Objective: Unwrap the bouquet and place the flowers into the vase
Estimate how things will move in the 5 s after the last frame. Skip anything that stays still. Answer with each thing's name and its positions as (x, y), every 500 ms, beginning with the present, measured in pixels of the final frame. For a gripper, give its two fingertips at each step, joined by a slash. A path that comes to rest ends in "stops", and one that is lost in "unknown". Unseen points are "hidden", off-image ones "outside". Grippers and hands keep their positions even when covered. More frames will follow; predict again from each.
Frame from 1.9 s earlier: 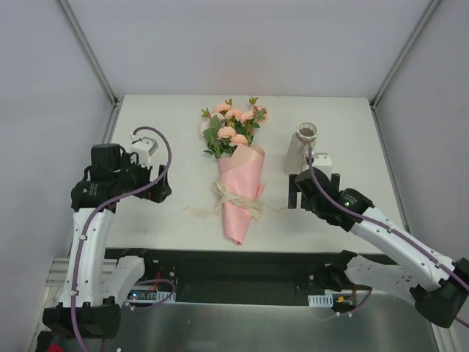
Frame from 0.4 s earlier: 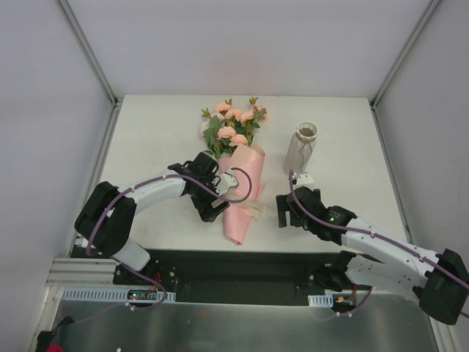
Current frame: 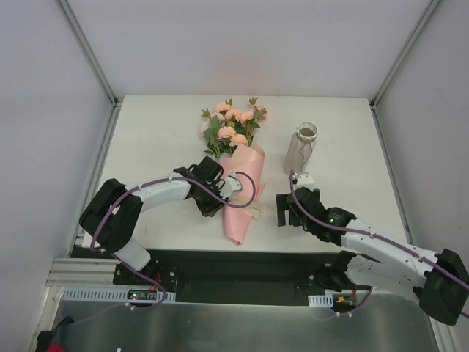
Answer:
cream ribbon: (236, 203) (236, 203) (235, 202) (233, 201) (231, 201) (231, 203) (231, 205) (239, 205) (247, 205) (253, 204) (252, 202)
robot's left gripper: (210, 207)/(213, 215) (205, 208)/(205, 209) (203, 206)/(203, 207) (202, 206)/(202, 207) (190, 198)/(190, 199) (166, 183)/(167, 184) (124, 175)/(150, 179) (145, 177)/(168, 185) (142, 181)/(166, 189) stops
robot's right gripper: (279, 214)/(302, 210) (269, 221)/(291, 212) (251, 209)/(269, 198) (252, 205)/(259, 202) (259, 201)/(259, 201) (310, 188)/(310, 188) (331, 186)/(357, 194) (253, 216)/(273, 197) (228, 242)/(239, 218) (227, 231)/(238, 212) (227, 220)/(237, 208)

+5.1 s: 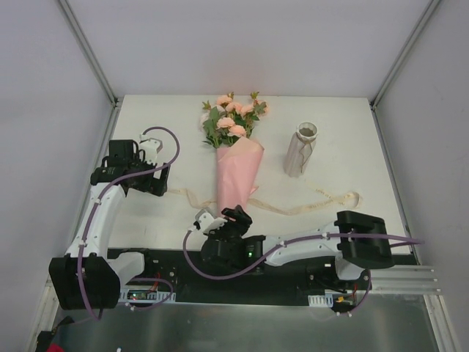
pink wrapping paper: (237, 180) (235, 177) (235, 177) (235, 177) (236, 173) (230, 168) (243, 178) (254, 189) (260, 191) stops
robot's left gripper: (142, 180)/(166, 188) (143, 179)/(167, 187) (143, 179)/(167, 187) (143, 179)/(167, 188) (143, 179)/(167, 188) (143, 176)/(167, 186) (146, 175)/(169, 185) (171, 159)/(192, 174) (172, 164)/(192, 178) (168, 167)/(189, 182) (167, 169)/(188, 183)
robot's right gripper: (227, 216)/(238, 205) (246, 228)/(265, 214) (223, 232)/(238, 212) (222, 223)/(233, 206) (220, 210)/(229, 201) (226, 209)/(234, 204) (245, 212)/(269, 208) (286, 177)/(313, 182) (283, 186)/(300, 188) (277, 178)/(291, 180) (280, 177)/(293, 178)

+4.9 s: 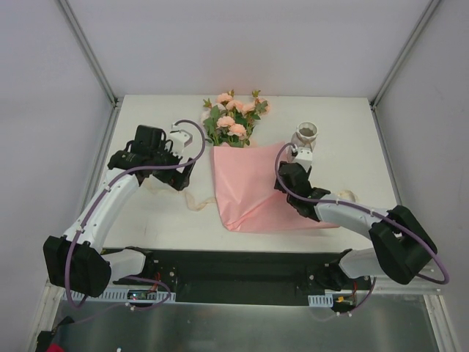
pink wrapping paper: (261, 191) (257, 193) (249, 192) (241, 191) (226, 196) stops
robot's left gripper: (167, 169)/(188, 183) (166, 170)/(187, 184) (154, 161)/(180, 172) (96, 155)/(130, 153) (107, 138)/(140, 141) (178, 158)/(196, 166) (186, 164)/(199, 168) (182, 165)/(196, 169) (188, 173)/(195, 175) (192, 165)/(192, 165) (197, 180)/(197, 180)
robot's right gripper: (280, 177)/(293, 178) (277, 178)/(278, 178) (224, 143)/(224, 143) (164, 170)/(169, 167) (169, 170)/(185, 162) (228, 153)/(246, 147) (238, 164)/(254, 158) (236, 166)/(252, 160) (236, 166)/(251, 160) (234, 167)/(248, 161) (245, 145)/(260, 139)

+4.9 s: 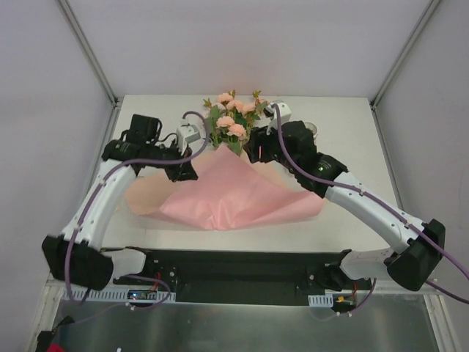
pink wrapping paper: (224, 193) (224, 201) (222, 222) (220, 231) stops
pale pink rose stem: (217, 139) (217, 139) (217, 139) (217, 139) (217, 139) (216, 138) (214, 137) (205, 99) (274, 64) (319, 48) (333, 50)
robot's left gripper: (197, 175)/(198, 176) (183, 230)/(182, 243) (178, 209)/(177, 249) (177, 154)/(193, 175) (171, 176)/(191, 187) (167, 171)/(189, 182) (166, 175)/(187, 184) (154, 169)/(176, 176) stops
robot's right gripper: (244, 146)/(259, 140) (237, 151)/(251, 145) (231, 196)/(244, 188) (214, 150)/(227, 144) (217, 158)/(228, 153) (215, 165)/(224, 160) (224, 159)/(224, 159) (213, 127)/(213, 127) (271, 71)/(271, 71) (315, 77)/(316, 77) (326, 73)/(327, 73)

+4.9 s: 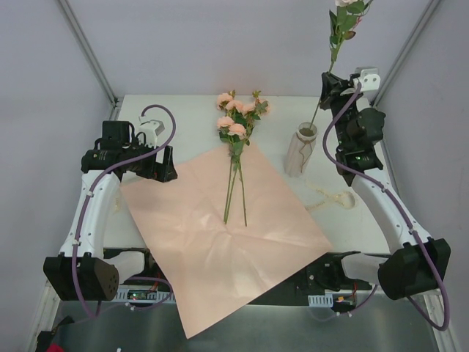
pale pink rose stem: (335, 48) (320, 62) (299, 103) (298, 105) stops
peach-orange rose stem: (237, 158) (237, 158) (237, 158) (237, 158) (237, 158) (236, 158) (234, 158) (230, 151) (229, 106) (269, 51) (373, 43)
peach rose stem: (232, 144) (232, 144) (232, 144) (232, 144) (232, 144) (229, 145) (220, 146) (215, 147) stops
robot's right gripper: (326, 72)/(326, 72) (317, 91)/(317, 91) (311, 116)/(323, 115) (258, 164)/(271, 158) (239, 169)/(247, 165) (238, 172)/(245, 168) (237, 165)/(241, 163) (238, 164)/(238, 164) (222, 128)/(222, 128) (275, 66)/(276, 66) (360, 58)/(360, 58)

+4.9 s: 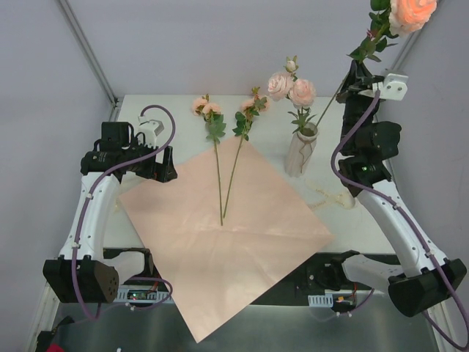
peach-orange rose stem: (375, 43) (362, 50) (336, 72) (334, 93) (333, 111) stops
peach rose stem: (215, 147) (215, 147) (215, 147) (215, 147) (215, 147) (215, 147) (215, 147) (210, 148) (230, 112) (260, 65) (299, 31)
peach rose stem with dark leaves: (243, 141) (243, 141) (243, 141) (243, 141) (243, 141) (243, 141) (243, 141) (250, 141) stops
robot's right gripper: (357, 59)/(358, 59) (351, 63)/(351, 63) (323, 89)/(328, 90) (301, 111)/(316, 112) (231, 126)/(248, 120) (216, 162)/(229, 155) (215, 166)/(225, 162) (220, 165)/(221, 164) (218, 151)/(218, 151) (230, 91)/(230, 91) (308, 62)/(308, 62)

